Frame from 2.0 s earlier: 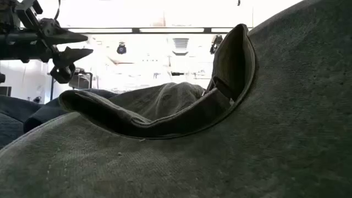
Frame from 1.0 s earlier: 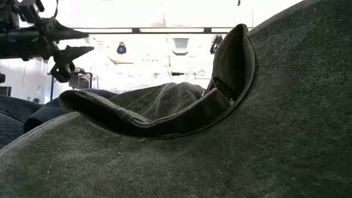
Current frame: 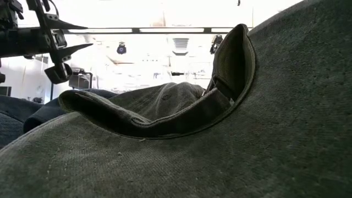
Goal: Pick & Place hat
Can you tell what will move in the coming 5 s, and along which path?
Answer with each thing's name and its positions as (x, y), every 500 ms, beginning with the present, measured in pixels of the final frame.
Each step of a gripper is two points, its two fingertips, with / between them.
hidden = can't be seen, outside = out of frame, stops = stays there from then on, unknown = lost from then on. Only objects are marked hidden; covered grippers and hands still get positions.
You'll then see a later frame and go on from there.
olive green baseball cap: (203, 124) (203, 124) (203, 124) (203, 124) (203, 124) (200, 124) (192, 96) (182, 51) (172, 6) (219, 18) (217, 52)
robot's left gripper: (88, 43)/(85, 28) (88, 45)/(84, 31) (88, 49)/(85, 35) (87, 60)/(86, 46) (87, 63)/(86, 49) (88, 60)/(87, 46) (89, 60)/(88, 47) (90, 63)/(90, 49) (90, 63)/(90, 50) (91, 65)/(91, 52) (91, 67)/(92, 54)
robot's right gripper: (276, 13)/(275, 15) outside outside outside outside/(336, 41) (260, 37)/(324, 102) (288, 13)/outside (275, 70)/(281, 74) outside outside (231, 38)/(231, 38)

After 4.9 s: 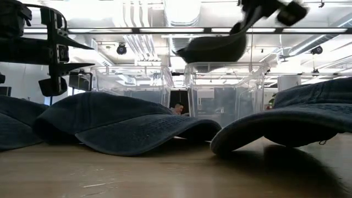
olive green baseball cap: (216, 48) (223, 67) (222, 77) (222, 86) (223, 90) stops
blue denim baseball cap: (300, 114) (300, 114) (300, 114) (300, 114) (300, 114) (300, 114) (300, 114) (300, 114) (300, 114) (299, 112) (289, 105)
robot's right gripper: (242, 30)/(242, 30) (247, 59)/(247, 59) (243, 66)/(251, 69) (237, 50)/(250, 56) (269, 36)/(282, 43) outside outside outside outside outside outside

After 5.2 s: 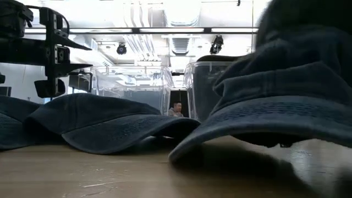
olive green baseball cap: (223, 90) (220, 92) (227, 109) (227, 109) (231, 109) (234, 109) (234, 109) (234, 109) (236, 109) (237, 109) (239, 109)
dark green baseball cap: (305, 28) (231, 19) (207, 7) (209, 55) (215, 88) (218, 92) (218, 92) (218, 94) (220, 96) (222, 98) (224, 101)
blue denim baseball cap: (282, 100) (278, 110) stops
clear plastic bin: (227, 96) (225, 96) (221, 98) (223, 98) (232, 98) (238, 99) (238, 99) (238, 99) (239, 99) (240, 99) (242, 100)
robot's right gripper: outside outside outside (211, 52)/(211, 52) (214, 75)/(215, 75) (208, 75)/(218, 75) (210, 58)/(219, 59) (224, 74)/(233, 73) (205, 63)/(214, 63) (202, 79)/(210, 79) (212, 88)/(215, 88)

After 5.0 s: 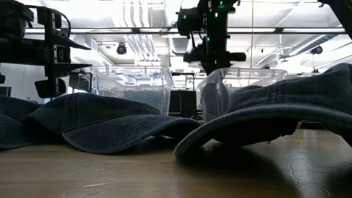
olive green baseball cap: (239, 109) (238, 109) (238, 109) (238, 109) (241, 109) (246, 109) (249, 109) stops
dark green baseball cap: (224, 101) (224, 102) (224, 102) (226, 102) (232, 103) (237, 103) (241, 104) stops
clear plastic bin: (242, 100) (241, 100) (240, 100) (241, 100) (243, 100) (247, 100) (249, 100) stops
robot's right gripper: (212, 88)/(215, 88) (212, 75)/(220, 76) (233, 81)/(233, 77) (240, 97)/(238, 94) (244, 103)/(243, 102) (247, 89)/(247, 89) (256, 85)/(255, 85) (251, 74)/(248, 71) (239, 42)/(242, 51) (309, 72)/(317, 83) (303, 74)/(314, 86)

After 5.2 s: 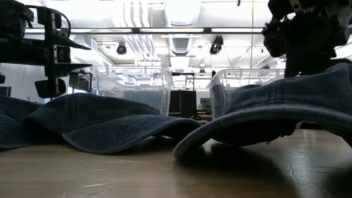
blue denim baseball cap: (277, 109) (270, 109) (267, 110) (276, 83) (225, 39) (166, 21) (150, 52) (137, 81) (127, 74) (122, 70) (120, 70)
clear plastic bin: (132, 98) (132, 98) (132, 98) (132, 98) (132, 98) (132, 98) (133, 98) (133, 98) (122, 95) (117, 94) (117, 94)
robot's left gripper: (88, 68)/(89, 54) (88, 68)/(89, 54) (88, 68)/(89, 54) (88, 67)/(89, 54) (88, 68)/(89, 54) (79, 8)/outside outside stops
robot's right gripper: (291, 79)/(301, 95) (282, 76)/(290, 95) (303, 61)/(304, 68) (273, 10)/(273, 13) outside outside (151, 23)/(151, 24) (128, 66)/(128, 66) (108, 42)/(110, 45) (121, 31)/(121, 31) (119, 39)/(123, 47)

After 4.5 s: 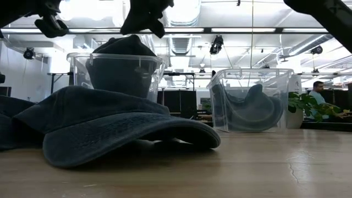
blue denim baseball cap: (122, 70) (120, 70) (120, 69) (120, 69) (121, 67) (127, 71) (124, 77) (120, 79) stops
robot's left gripper: outside outside outside outside outside outside outside outside outside (50, 31)/(46, 12) (45, 66)/(44, 48)
robot's right gripper: (121, 31)/(121, 31) (119, 39)/(123, 47) (114, 26)/(121, 41) (106, 35)/(115, 49) (109, 39)/(109, 39) (129, 35)/(129, 35) (108, 52)/(108, 52) (119, 56)/(121, 60) (125, 30)/(129, 39) (185, 19)/(186, 32) (264, 51)/(251, 56)

